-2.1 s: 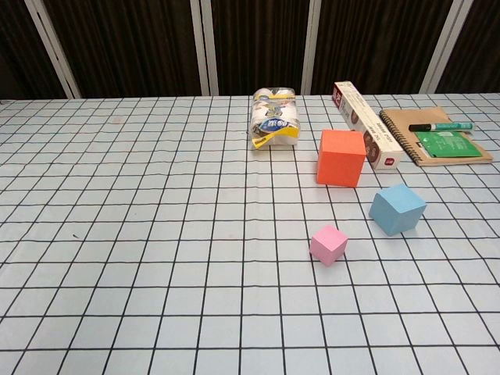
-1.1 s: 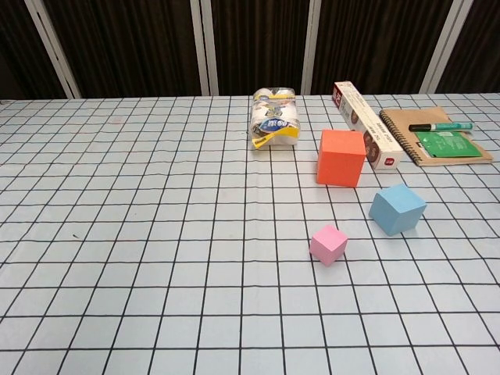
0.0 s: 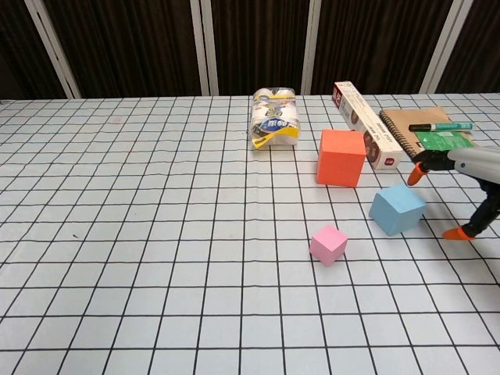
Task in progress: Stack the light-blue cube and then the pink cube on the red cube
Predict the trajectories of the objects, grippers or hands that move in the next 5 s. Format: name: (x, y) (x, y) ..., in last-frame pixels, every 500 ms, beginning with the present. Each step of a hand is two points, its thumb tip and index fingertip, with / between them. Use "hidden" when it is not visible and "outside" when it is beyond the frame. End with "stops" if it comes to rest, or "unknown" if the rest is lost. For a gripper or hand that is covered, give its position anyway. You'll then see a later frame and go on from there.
light-blue cube: (398, 209) (396, 210) (395, 210) (395, 210) (395, 210) (395, 210) (396, 211) (414, 190) (424, 135) (349, 99) (345, 95)
robot hand with orange fingertips: (445, 235)/(409, 184) (432, 234)/(399, 183) (422, 232)/(391, 182) (426, 226)/(395, 177) (413, 229)/(382, 180) (411, 228)/(385, 187) (405, 224)/(386, 191) (422, 202)/(405, 170) (429, 145)/(417, 112) (347, 105)/(346, 77) (340, 99)/(345, 75)

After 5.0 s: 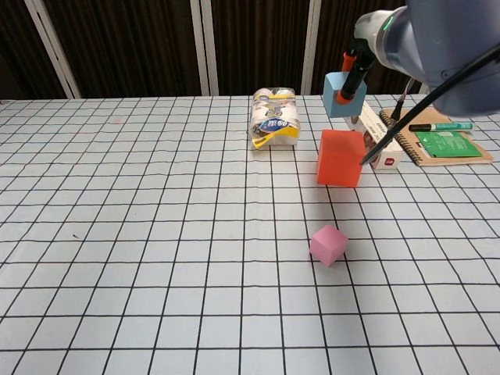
light-blue cube: (345, 95) (351, 113) (346, 118) (339, 122) (340, 124) (343, 126) (342, 129) stops
robot hand with orange fingertips: (340, 99)/(345, 75) (344, 117)/(352, 94) (339, 121)/(348, 99) (332, 124)/(341, 102) (333, 126)/(342, 105) (337, 130)/(345, 108) (336, 132)/(344, 110) stops

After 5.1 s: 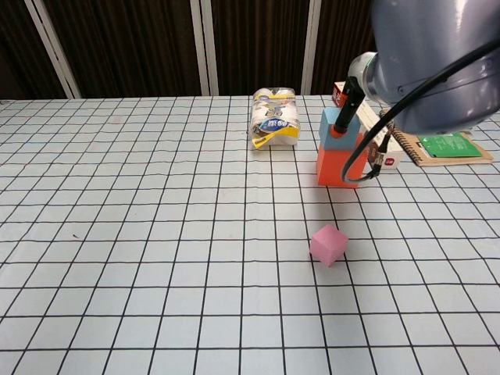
light-blue cube: (340, 129) (343, 127) (346, 127) (348, 128) (348, 129) (348, 130) (348, 129) (350, 127) (350, 128) stops
robot hand with orange fingertips: (334, 133)/(341, 110) (338, 130)/(345, 108) (342, 131)/(348, 108) (343, 132)/(350, 109) (343, 134)/(349, 110) (343, 135)/(348, 111) (345, 134)/(348, 111) (348, 132)/(349, 110) (348, 134)/(349, 111) stops

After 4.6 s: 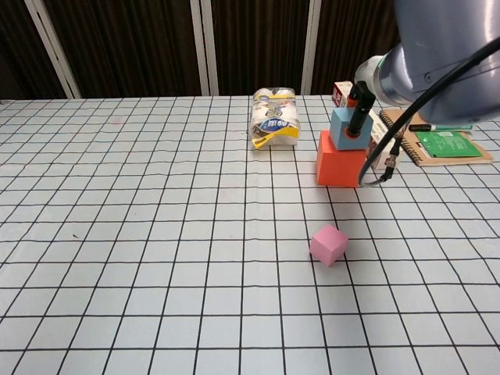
robot hand with orange fingertips: (351, 134)/(350, 111) (352, 136)/(350, 112) (342, 131)/(341, 108) (342, 134)/(341, 109) (334, 130)/(332, 88) (378, 130)/(361, 76) (416, 230)/(379, 175) (390, 268)/(353, 217) (355, 274)/(321, 227) (330, 269)/(298, 226) (327, 263)/(298, 227)

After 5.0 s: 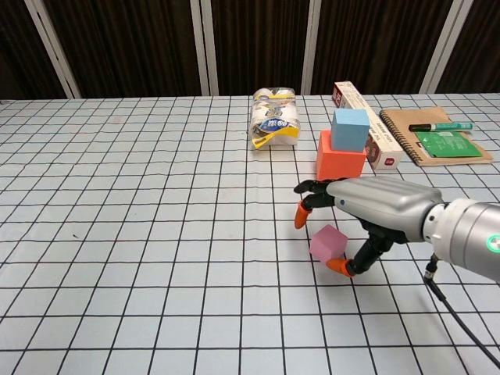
pink cube: (328, 245) (328, 245) (328, 245) (330, 245) (333, 245) (349, 225) (367, 150) (379, 85) (366, 67) (370, 77) (367, 85)
robot hand with orange fingertips: (327, 263)/(298, 227) (328, 261)/(301, 231) (328, 258)/(307, 234) (329, 255)/(312, 237) (333, 253)/(319, 236) (348, 234)/(334, 216) (364, 155)/(353, 140) (371, 86)/(365, 75) (353, 65)/(353, 57) (355, 75)/(357, 67) (353, 83)/(355, 75)

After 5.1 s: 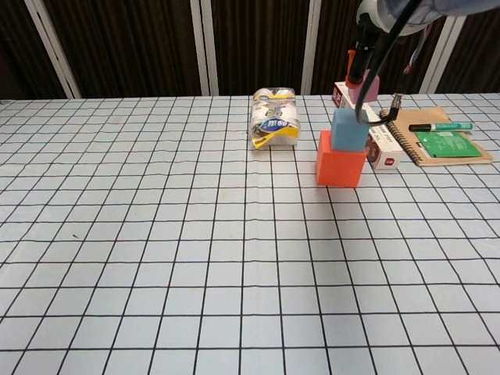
pink cube: (363, 87) (356, 94) (359, 99) (358, 103) (354, 105) (356, 102) (352, 103) stops
robot hand with orange fingertips: (349, 84)/(352, 76) (342, 89)/(346, 83) (346, 96)/(348, 89) (344, 100)/(347, 92) (338, 102)/(342, 94) (341, 99)/(345, 92) (337, 100)/(341, 92) stops

